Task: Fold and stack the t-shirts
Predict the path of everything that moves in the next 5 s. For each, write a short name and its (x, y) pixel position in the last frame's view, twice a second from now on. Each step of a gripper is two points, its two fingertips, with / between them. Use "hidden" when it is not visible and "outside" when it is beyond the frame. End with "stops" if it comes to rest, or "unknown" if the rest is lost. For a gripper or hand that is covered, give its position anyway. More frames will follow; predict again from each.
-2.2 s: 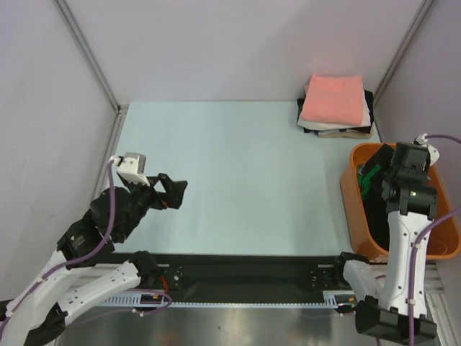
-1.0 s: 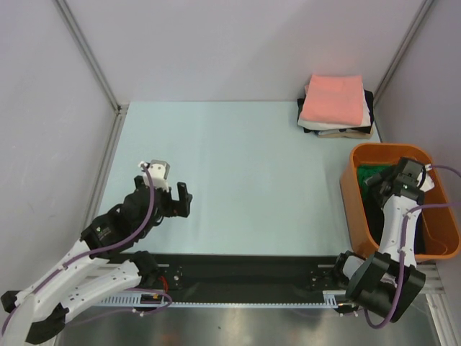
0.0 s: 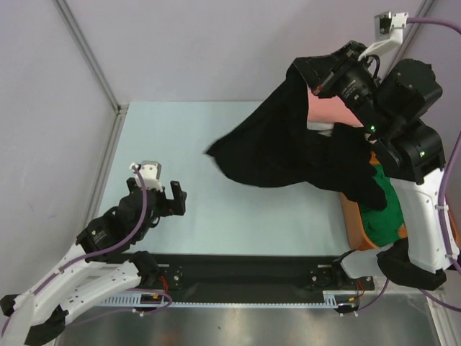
black t-shirt: (295, 148) (298, 164) (301, 179) (303, 186) (293, 186) (272, 172) (259, 177) (252, 184) (252, 184) (252, 184) (252, 178)
robot's left gripper: (158, 190)/(185, 192) (156, 192)/(184, 193) (209, 213)/(229, 217) (233, 218)/(242, 220) (227, 204)/(227, 204) (174, 189)/(174, 189) (152, 193)/(152, 193) (163, 191)/(164, 191) (164, 188)/(165, 188) (164, 188)/(165, 188) (160, 187)/(160, 187)
robot's right gripper: (296, 60)/(296, 60) (279, 178)/(303, 183) (284, 184)/(308, 187) (275, 190)/(298, 191) (267, 173)/(267, 173) (188, 127)/(208, 125) (231, 137)/(254, 135) (281, 197)/(301, 197) (286, 188)/(304, 188) (296, 188)/(302, 188) (302, 180)/(302, 180)

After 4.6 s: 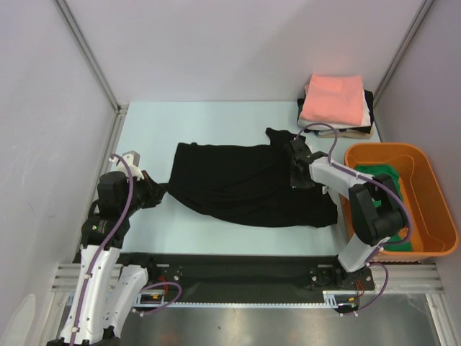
black t-shirt: (252, 184) (252, 176) (220, 181) (204, 199) (227, 193) (218, 190) stops
robot's left gripper: (164, 188)/(165, 188) (155, 181)/(155, 181) (72, 158)/(72, 158) (45, 153)/(45, 153) (126, 120)/(126, 120) (130, 139)/(150, 126) (115, 197)/(128, 176) (113, 231)/(115, 207) (116, 242)/(118, 220) (113, 221)/(113, 221) (116, 219)/(116, 219)
robot's right gripper: (300, 187)/(302, 187) (301, 167)/(301, 167) (353, 145)/(353, 145) (391, 123)/(391, 123) (292, 86)/(292, 86) (272, 114)/(294, 117) (272, 160)/(296, 163) (267, 196)/(289, 200) (267, 208)/(288, 212) (267, 244)/(290, 245) (260, 262)/(277, 262)

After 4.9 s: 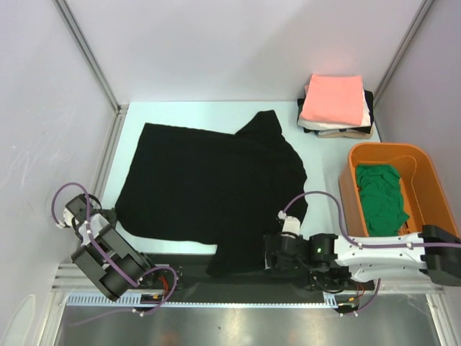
black t-shirt: (218, 190) (218, 190) (218, 181) (220, 171) (222, 167) (223, 164) (223, 164) (223, 164) (223, 164) (221, 162) (223, 169)
robot's left gripper: (115, 219)/(115, 219) (116, 219)/(116, 219) (111, 210)/(111, 210) (115, 187)/(115, 187) (122, 165)/(122, 165) (125, 150)/(141, 137) (120, 192)/(134, 173) (131, 204)/(142, 185) (135, 187)/(141, 174) (137, 181)/(137, 181) (132, 203)/(132, 202)
robot's right gripper: (262, 262)/(283, 262) (264, 255)/(264, 255) (272, 211)/(272, 211) (282, 186)/(282, 186) (289, 175)/(289, 175) (283, 155)/(300, 162) (288, 190)/(305, 199) (288, 204)/(303, 213) (294, 202)/(299, 205) (300, 184)/(300, 184) (308, 196)/(308, 196)

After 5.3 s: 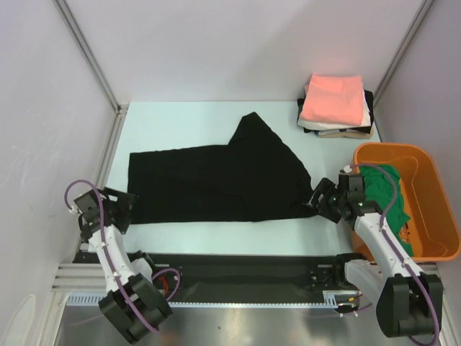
robot's left gripper: (130, 219)/(136, 198) (117, 194)/(133, 175) (120, 193)/(138, 176) (120, 191)/(138, 175) (120, 191)/(139, 175) (120, 192)/(139, 175) (113, 165)/(128, 151) (122, 160)/(135, 150) (129, 159)/(141, 152) (130, 156)/(137, 152) (137, 152)/(137, 152)
robot's right gripper: (305, 202)/(319, 212) (286, 149)/(304, 158) (253, 109)/(269, 112) (258, 111)/(273, 114) (251, 115)/(259, 118) (255, 121)/(255, 121) (244, 116)/(244, 116) (244, 143)/(244, 143) (254, 135)/(254, 135) (258, 145)/(258, 145) (260, 148)/(260, 148)

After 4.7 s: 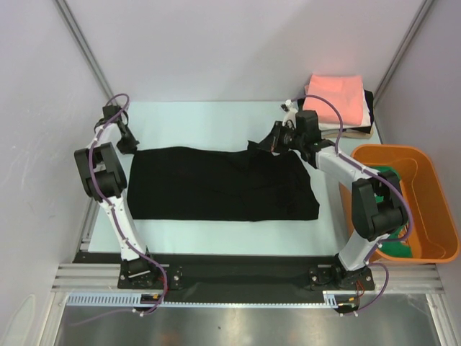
black t-shirt: (223, 185) (222, 188) (222, 190) (222, 191) (224, 193) (225, 194) (222, 190) (214, 176) (224, 178) (231, 175) (231, 175)
robot's left gripper: (136, 152)/(136, 152) (138, 156)/(138, 156) (135, 159)/(135, 159) (129, 158)/(129, 158) (109, 179)/(124, 166) (127, 177)/(144, 163) (156, 192)/(163, 188) (169, 195)/(169, 195) (212, 222)/(212, 222) (232, 249)/(248, 237) (208, 191)/(227, 180)
robot's right gripper: (259, 146)/(259, 146) (268, 153)/(268, 153) (284, 167)/(284, 167) (288, 177)/(288, 177) (295, 190)/(305, 194) (283, 191)/(299, 197) (279, 194)/(279, 194) (261, 153)/(261, 153) (242, 125)/(242, 125) (242, 117)/(242, 117) (232, 108)/(250, 107)

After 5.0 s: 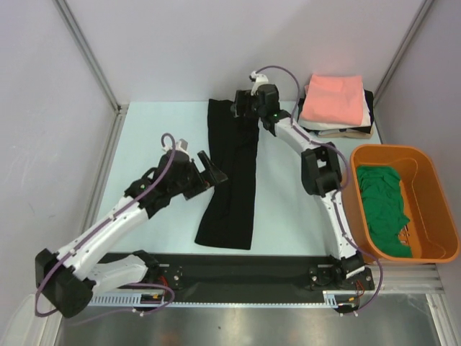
black t-shirt: (231, 175) (231, 175) (231, 175) (226, 170) (225, 169) (233, 180) (233, 180) (233, 180) (233, 180) (231, 182) (224, 186)
robot's left gripper: (206, 188)/(226, 177) (200, 174)/(218, 167) (214, 162)/(217, 161) (201, 157)/(201, 157) (202, 158)/(202, 158) (207, 170)/(211, 170) (181, 166)/(200, 162) (152, 188)/(177, 185) (150, 186)/(176, 183) (148, 186)/(173, 182) (145, 186)/(171, 182)
robot's right gripper: (233, 106)/(252, 105) (240, 171)/(259, 169) (233, 236)/(252, 230) (239, 240)/(251, 238) (243, 239)/(243, 239) (265, 254)/(267, 254) (254, 250)/(271, 247) (241, 247)/(252, 245) (236, 246)/(239, 245) (193, 240)/(193, 240) (176, 251)/(176, 251)

